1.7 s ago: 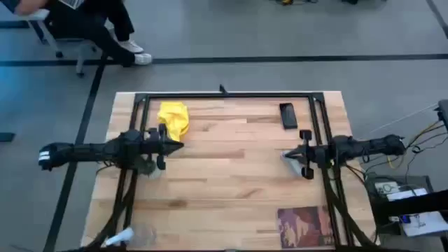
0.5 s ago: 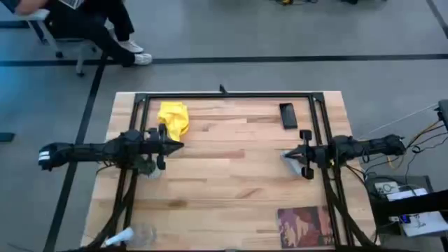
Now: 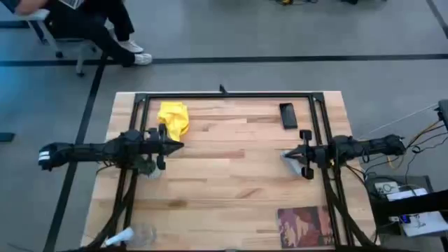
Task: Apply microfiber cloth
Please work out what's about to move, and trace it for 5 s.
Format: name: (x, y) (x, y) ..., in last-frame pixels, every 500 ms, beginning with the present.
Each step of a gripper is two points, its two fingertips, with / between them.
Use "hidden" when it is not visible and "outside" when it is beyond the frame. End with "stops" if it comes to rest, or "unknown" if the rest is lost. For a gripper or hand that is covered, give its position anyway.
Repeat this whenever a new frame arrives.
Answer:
left gripper: (184, 144)/(184, 146) (184, 144)/(184, 146) (184, 144)/(184, 146) (184, 144)/(184, 146) (184, 143)/(184, 145) (181, 140)/(181, 141) (179, 137)/(179, 138) (177, 132)/(177, 134) (178, 125)/(176, 130) (179, 118)/(175, 125) (176, 116)/(170, 125)

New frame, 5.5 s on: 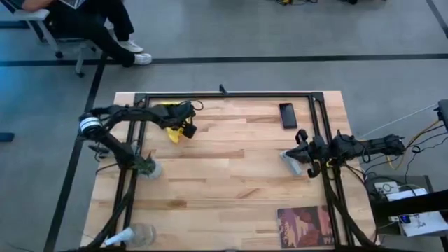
yellow microfiber cloth: (173, 120) (187, 123) (201, 127) (214, 133) (224, 138) (220, 141) stops
black smartphone: (288, 115) (288, 115) (288, 115) (288, 115) (288, 115) (288, 115) (284, 116) (273, 125) (261, 136) (249, 147) (245, 148)
left gripper: (176, 120)/(172, 125) (187, 125)/(184, 129) (198, 131)/(196, 134) (207, 136)/(205, 138) (213, 140)/(212, 143) (209, 143)/(207, 146) (208, 144)/(206, 147) (208, 144)/(207, 147) (208, 144)/(207, 147) (208, 144)/(207, 147) (212, 143)/(211, 146)
right gripper: (285, 153)/(285, 155) (283, 146)/(283, 148) (281, 140)/(281, 142) (283, 132)/(288, 136) (284, 124)/(296, 128) (282, 121)/(297, 121) (278, 121)/(292, 120) (267, 130)/(281, 130) (254, 141)/(269, 141) (242, 152)/(257, 153) (238, 151)/(251, 155)

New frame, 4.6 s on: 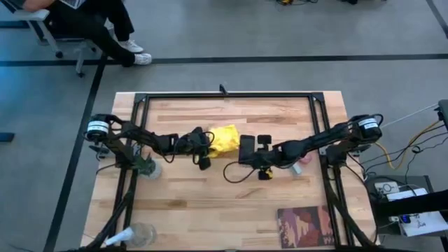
yellow microfiber cloth: (220, 141) (221, 140) (222, 138) (221, 138) (215, 136) (209, 135) stops
black smartphone: (246, 149) (245, 148) (244, 146) (242, 144) stops
left gripper: (208, 144)/(207, 147) (212, 143)/(212, 146) (217, 142)/(217, 145) (216, 142)/(216, 145) (210, 140)/(211, 143) (204, 138)/(205, 141) (204, 134)/(202, 140) (210, 127)/(204, 141) (211, 127)/(204, 141) (209, 132)/(205, 140) (209, 135)/(207, 139)
right gripper: (239, 155)/(254, 155) (237, 151)/(251, 155) (235, 146)/(247, 154) (234, 145)/(245, 153) (234, 145)/(245, 153) (233, 145)/(245, 153) (233, 145)/(246, 154) (233, 146)/(248, 154) (233, 146)/(249, 155) (233, 146)/(248, 154) (232, 141)/(246, 150)

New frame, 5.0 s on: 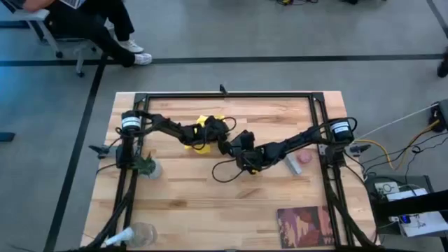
black smartphone: (239, 143) (240, 144) (239, 145) (237, 147) (233, 152) (229, 160) (226, 163) (223, 160) (221, 161) (221, 157) (211, 147)
left gripper: (209, 135)/(207, 139) (213, 136)/(211, 140) (214, 137)/(212, 141) (212, 137)/(207, 142) (212, 139)/(204, 147) (218, 150)/(211, 159) (221, 157)/(214, 167) (219, 159)/(213, 169) (219, 162)/(216, 167) (219, 158)/(216, 162) (210, 148)/(209, 152)
right gripper: (232, 141)/(246, 150) (233, 142)/(245, 151) (233, 142)/(242, 152) (232, 144)/(239, 154) (229, 150)/(235, 160) (224, 164)/(229, 170) (220, 172)/(225, 175) (218, 169)/(223, 173) (217, 169)/(222, 173) (219, 168)/(229, 166) (222, 169)/(232, 164)

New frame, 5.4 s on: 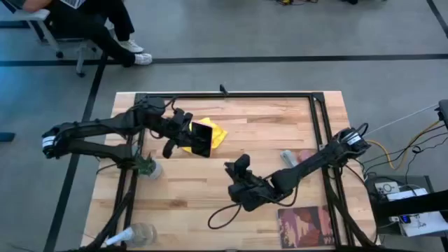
black smartphone: (201, 139) (192, 139) (187, 139) (183, 148) (182, 168) (184, 173) (188, 173) (193, 175) (206, 173) (215, 177) (213, 181)
left gripper: (202, 139)/(201, 143) (193, 140)/(191, 144) (186, 140)/(185, 144) (182, 150)/(180, 154) (181, 169)/(178, 172) (182, 172)/(180, 176) (186, 173)/(183, 176) (186, 173)/(180, 182) (177, 190)/(169, 200) (161, 211)/(155, 221) (137, 228)/(127, 235)
right gripper: (225, 170)/(233, 164) (218, 181)/(219, 173) (208, 191)/(209, 182) (196, 198)/(197, 187) (193, 190)/(196, 179) (187, 183)/(193, 172) (190, 178)/(194, 167) (193, 179)/(196, 172) (206, 177)/(209, 169) (214, 181)/(216, 173) (211, 185)/(214, 177)

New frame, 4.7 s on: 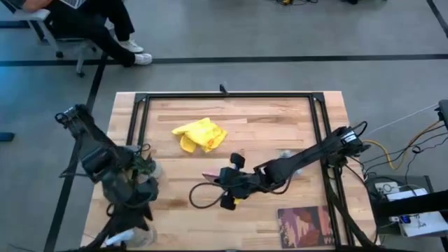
black smartphone: (216, 180) (210, 181) (208, 176) (206, 166) (208, 163) (232, 170) (258, 186) (270, 198) (272, 195) (271, 192) (267, 183)
left gripper: (153, 220)/(148, 230) (127, 233)/(112, 238) (123, 245)/(107, 248) (108, 249)/(95, 251) (126, 239)/(115, 244) (173, 203)/(168, 209) (203, 177)/(202, 182) (203, 166)/(203, 171) (200, 157)/(199, 162) (201, 159)/(201, 164) (189, 177)/(189, 181)
right gripper: (215, 184)/(218, 176) (209, 185)/(211, 178) (206, 181)/(209, 173) (204, 170)/(208, 162) (207, 167)/(210, 159) (231, 174)/(233, 166) (258, 190)/(257, 182) (272, 200)/(269, 193) (274, 198)/(271, 191) (273, 195)/(270, 188) (268, 186)/(266, 179)

